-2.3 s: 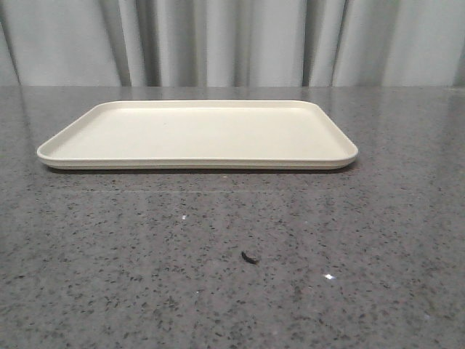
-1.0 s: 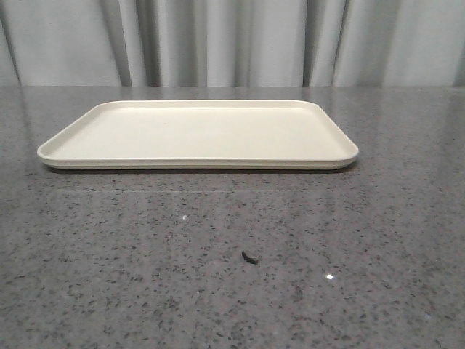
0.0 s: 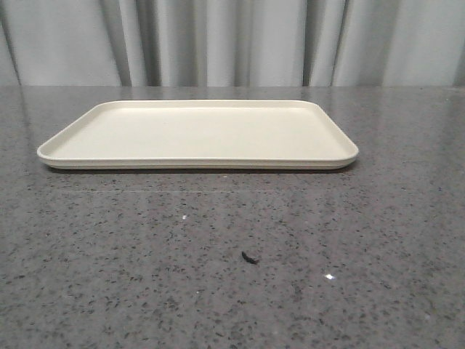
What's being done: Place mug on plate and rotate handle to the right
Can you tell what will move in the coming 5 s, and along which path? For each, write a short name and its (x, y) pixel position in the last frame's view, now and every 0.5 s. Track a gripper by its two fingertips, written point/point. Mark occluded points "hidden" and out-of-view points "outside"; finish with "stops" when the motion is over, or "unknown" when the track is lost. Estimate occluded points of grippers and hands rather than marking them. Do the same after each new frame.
white smiley mug with black handle: hidden hidden hidden hidden hidden hidden (125, 7) (158, 37) (194, 80) (197, 94) (197, 94)
left gripper: outside outside outside outside outside outside outside outside (157, 66)/(168, 65) (161, 81)/(172, 79) (161, 81)/(172, 80)

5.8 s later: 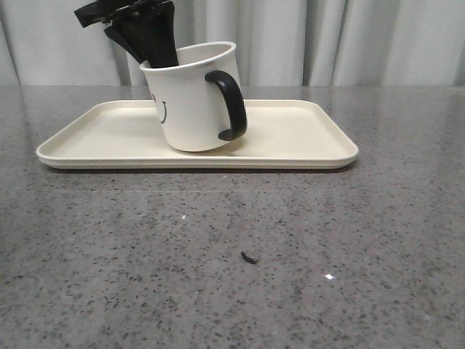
white smiley mug with black handle: (196, 97) (198, 100) (200, 102) (201, 103) (201, 103) (201, 103) (201, 103) (201, 103) (201, 103) (201, 103) (205, 101)
right gripper: outside outside outside outside outside outside outside outside outside (219, 48)/(254, 52) (222, 63)/(248, 67)

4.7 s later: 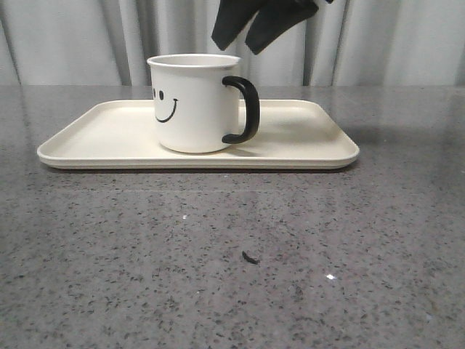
white smiley mug with black handle: (201, 103) (208, 100) (211, 93) (209, 52) (211, 8) (211, 30) (210, 59) (210, 83) (211, 98) (209, 103) (205, 104)
right gripper: (219, 48)/(254, 52) (224, 73)/(245, 76) (227, 84)/(237, 87) (225, 79)/(234, 81) outside outside outside (211, 65)/(219, 64) (211, 82)/(219, 81) (209, 86)/(219, 85) (205, 86)/(221, 84)

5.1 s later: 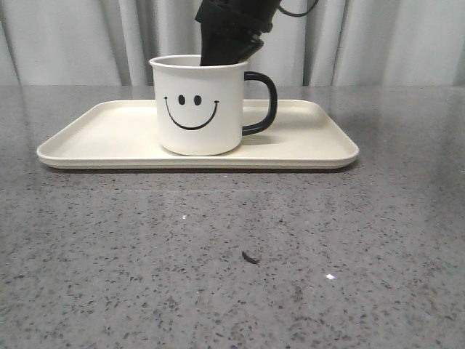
right gripper: (205, 86)/(221, 84) (201, 85)/(219, 83) (198, 65)/(215, 62) outside outside outside outside outside outside outside outside

